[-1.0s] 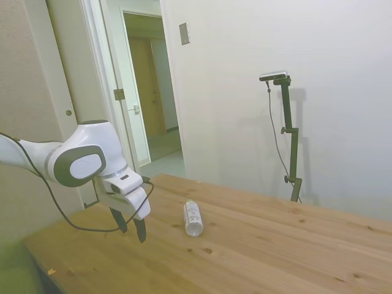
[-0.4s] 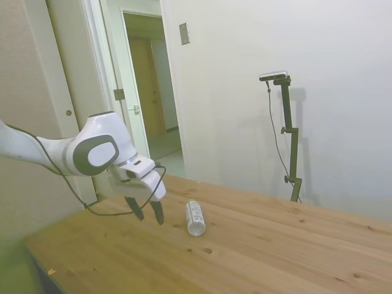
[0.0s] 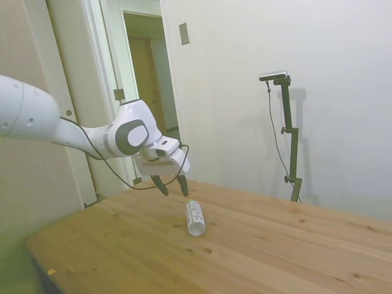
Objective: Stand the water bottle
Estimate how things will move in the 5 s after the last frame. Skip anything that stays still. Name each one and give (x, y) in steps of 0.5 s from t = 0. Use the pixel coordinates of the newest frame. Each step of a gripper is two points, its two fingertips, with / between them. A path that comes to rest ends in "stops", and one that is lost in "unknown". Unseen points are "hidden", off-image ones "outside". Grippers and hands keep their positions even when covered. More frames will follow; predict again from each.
white water bottle with green cap: (195, 217) (195, 217) (195, 217) (195, 217) (195, 217) (195, 217) (191, 218) (186, 214) (192, 206) (201, 197) (209, 188)
gripper: (186, 194)/(169, 194) (190, 188)/(173, 190) (199, 193)/(181, 195) (203, 202)/(185, 204) (204, 205)/(186, 206) (203, 206)/(188, 207) (200, 208)/(193, 208) (200, 204)/(194, 203) (204, 180)/(200, 180) (202, 169)/(199, 170) (212, 167)/(209, 167)

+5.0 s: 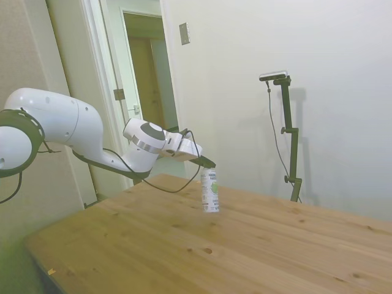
white water bottle with green cap: (209, 188) (208, 183) (206, 179) stops
gripper: (212, 167)/(209, 167) (211, 162)/(208, 162) (203, 159)/(201, 159) (204, 156)/(201, 155) (205, 158)/(202, 157) (205, 161)/(202, 160) (206, 162)/(202, 160) (209, 163)/(199, 159) (202, 162)/(190, 159) (189, 172)/(174, 170) (168, 181)/(154, 178)

